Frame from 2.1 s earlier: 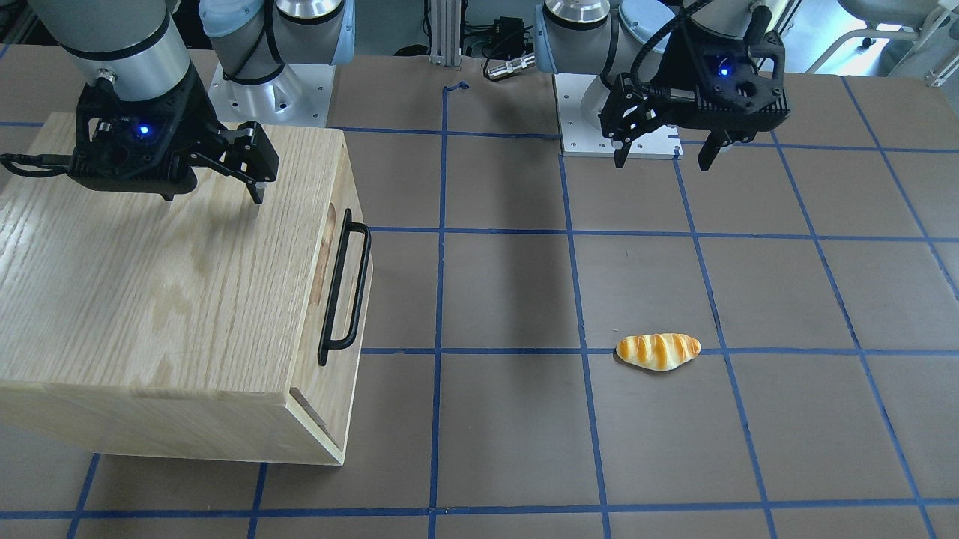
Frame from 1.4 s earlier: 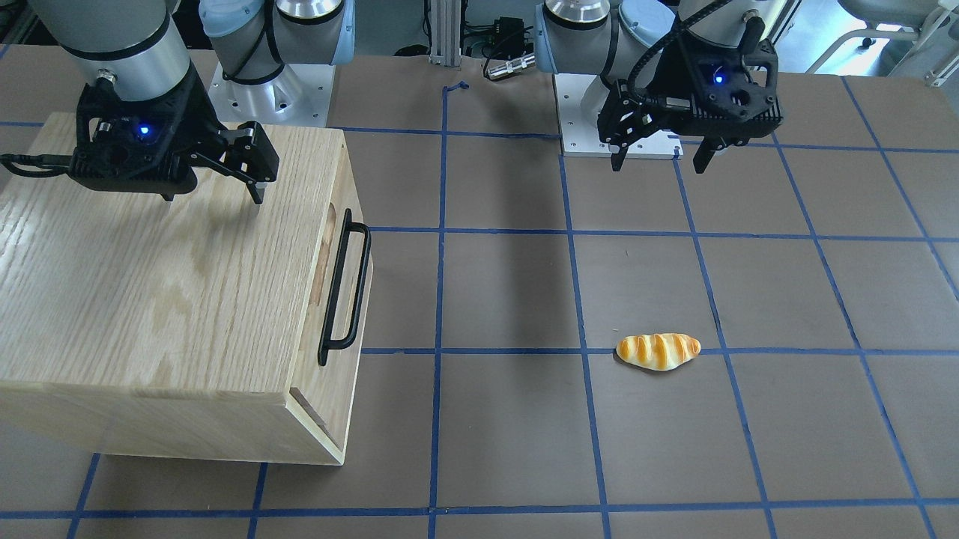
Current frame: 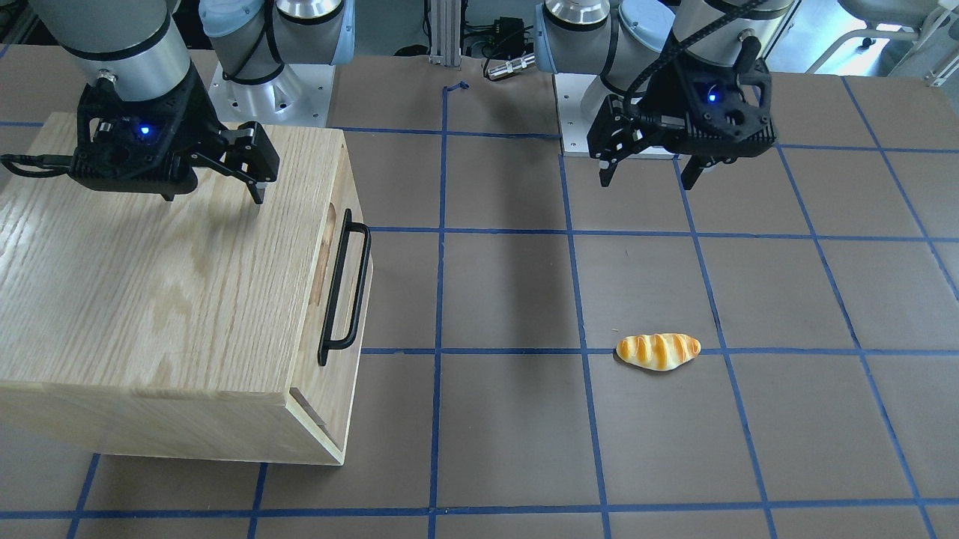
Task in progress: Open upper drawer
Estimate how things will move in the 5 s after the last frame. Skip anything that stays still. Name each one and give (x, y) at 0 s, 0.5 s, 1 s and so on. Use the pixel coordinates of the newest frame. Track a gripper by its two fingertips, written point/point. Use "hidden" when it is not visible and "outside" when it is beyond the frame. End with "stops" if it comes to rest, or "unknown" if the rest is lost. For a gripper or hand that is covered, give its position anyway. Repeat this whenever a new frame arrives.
wooden upper drawer with black handle: (222, 287) (222, 287) (222, 287) (222, 287) (222, 287) (222, 287) (222, 287) (227, 287) (237, 287) (248, 287) (257, 287)
robot's left gripper: (672, 185)/(597, 185) (552, 259)/(485, 258) (456, 293)/(389, 289) (427, 295)/(360, 290) (412, 296)/(345, 289) (413, 298)/(348, 291) (414, 299)/(349, 291) (416, 299)/(351, 291) (424, 302)/(358, 293) (443, 308)/(379, 295) (459, 309)/(395, 293)

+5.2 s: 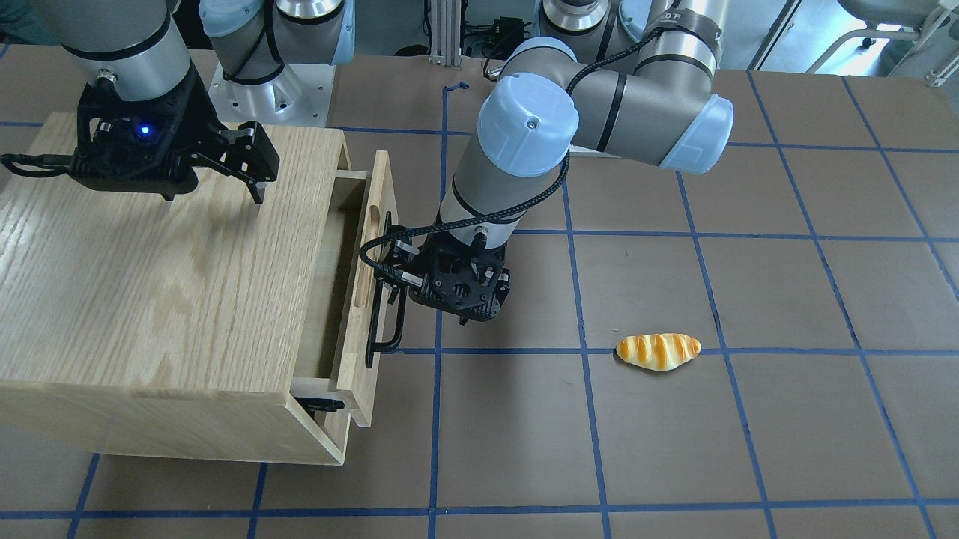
wooden upper drawer with black handle: (261, 287) (283, 288) (306, 289) (324, 289) (329, 290) (335, 290) (363, 292) (385, 294) (392, 295) stops
robot's left gripper: (471, 312)/(407, 297) (509, 317)/(444, 302) (520, 311)/(454, 295) (523, 311)/(457, 295) (523, 311)/(457, 295) (527, 312)/(461, 296) (560, 315)/(494, 300) (584, 316)/(518, 303) (588, 312)/(523, 300) (590, 302)/(526, 290) (591, 300)/(527, 288)

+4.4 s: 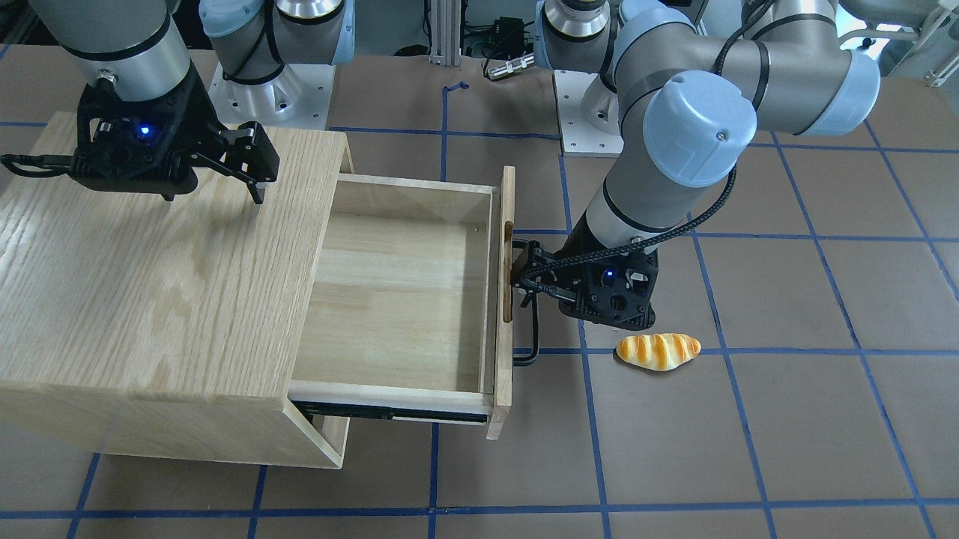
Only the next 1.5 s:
robot's left gripper: (590, 303)/(526, 291) (591, 301)/(527, 289) (602, 286)/(536, 274) (663, 232)/(593, 225)

